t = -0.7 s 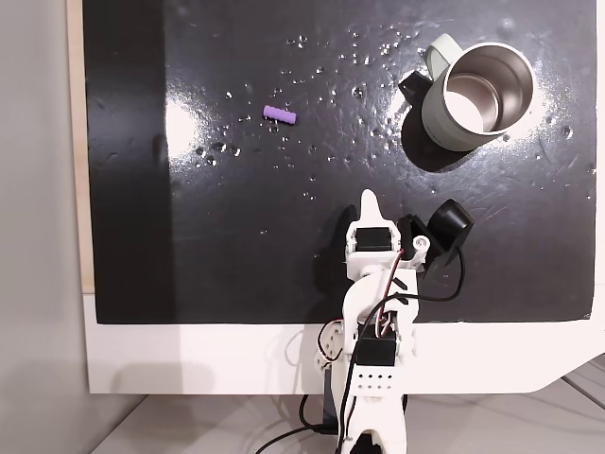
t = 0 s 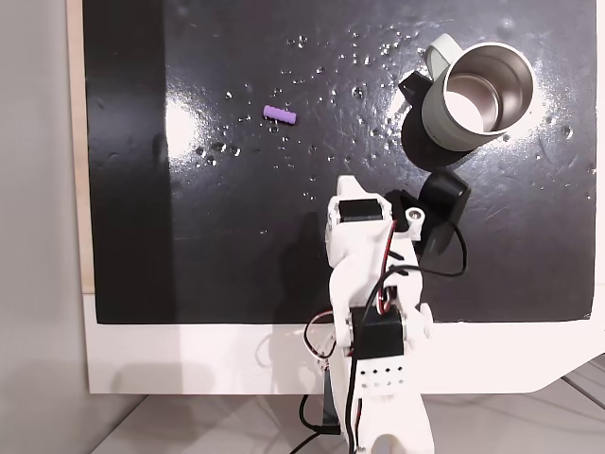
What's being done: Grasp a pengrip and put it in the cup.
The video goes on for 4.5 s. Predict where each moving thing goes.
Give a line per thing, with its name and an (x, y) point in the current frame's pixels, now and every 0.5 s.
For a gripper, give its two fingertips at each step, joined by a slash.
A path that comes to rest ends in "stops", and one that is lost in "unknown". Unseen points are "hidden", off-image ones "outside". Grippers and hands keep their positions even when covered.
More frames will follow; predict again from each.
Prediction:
purple pen grip: (280, 114) hidden hidden hidden hidden hidden hidden (450, 104) (495, 82) (477, 93)
gripper: (345, 175)/(345, 175) (292, 129)/(298, 102) (287, 126)/(293, 97) (285, 123)/(290, 97) (281, 123)/(284, 103) (280, 128)/(280, 127) (297, 114)/(297, 113) (429, 110)/(430, 109) (504, 74)/(505, 73) (508, 78)/(534, 35)

